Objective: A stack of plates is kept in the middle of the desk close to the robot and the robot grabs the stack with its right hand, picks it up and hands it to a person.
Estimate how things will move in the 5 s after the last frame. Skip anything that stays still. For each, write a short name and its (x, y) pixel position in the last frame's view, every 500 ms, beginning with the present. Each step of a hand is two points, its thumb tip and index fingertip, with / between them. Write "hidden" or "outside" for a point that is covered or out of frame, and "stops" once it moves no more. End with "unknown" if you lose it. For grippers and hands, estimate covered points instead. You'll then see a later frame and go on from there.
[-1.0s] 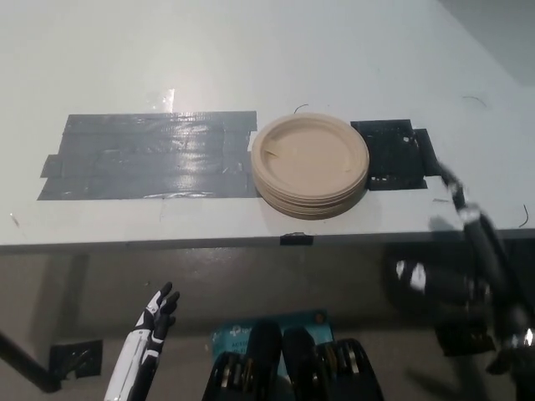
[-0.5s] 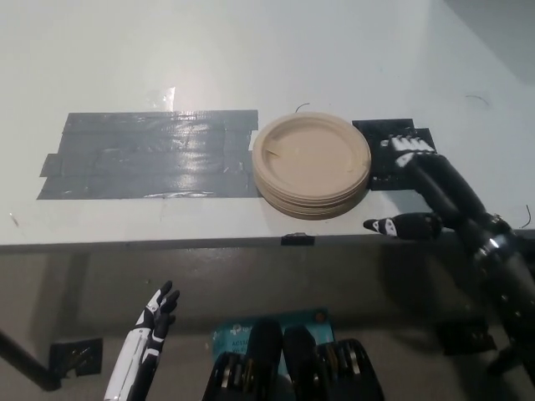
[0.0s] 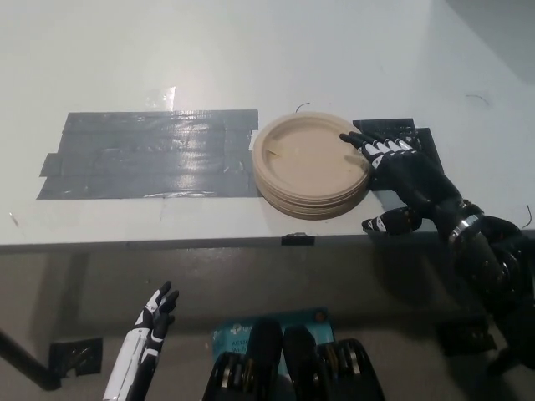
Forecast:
stack of beige plates: (311, 166) (311, 166) (311, 166) (301, 157) (303, 144) (317, 145) (326, 79) (295, 92) (263, 62) hidden hidden
left robot hand: (173, 317)/(170, 282) (172, 317)/(170, 282) (171, 317)/(168, 282) (173, 313)/(170, 277) (173, 311)/(171, 276) (173, 311)/(170, 275) (170, 303)/(167, 267) (168, 300)/(166, 264) (168, 299)/(166, 263) (170, 299)/(168, 264) (171, 303)/(168, 267)
right robot hand: (362, 224)/(339, 136) (360, 222)/(335, 140) (344, 211)/(318, 155) (330, 202)/(306, 160) (313, 194)/(298, 152) (303, 189)/(300, 148) (315, 139)/(318, 88) (284, 147)/(284, 101) (252, 108)/(249, 60) (269, 168)/(262, 72) (312, 233)/(328, 132)
human hand: outside outside outside outside outside outside (318, 13)/(304, 22) (297, 38)/(266, 38) (269, 18)/(240, 13) outside outside

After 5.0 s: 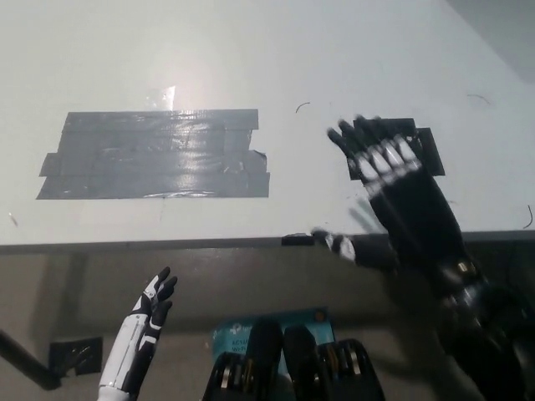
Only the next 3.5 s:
left robot hand: (171, 303)/(168, 267) (174, 307)/(171, 272) (174, 309)/(171, 273) (171, 309)/(168, 272) (171, 311)/(167, 274) (172, 308)/(166, 271) (167, 308)/(160, 270) (167, 314)/(160, 277)
right robot hand: (312, 233)/(328, 132) (344, 371)/(383, 257) (326, 385)/(373, 282) (333, 383)/(379, 297) (334, 379)/(380, 297) (339, 376)/(386, 292) (333, 379)/(380, 293) (333, 386)/(377, 299)

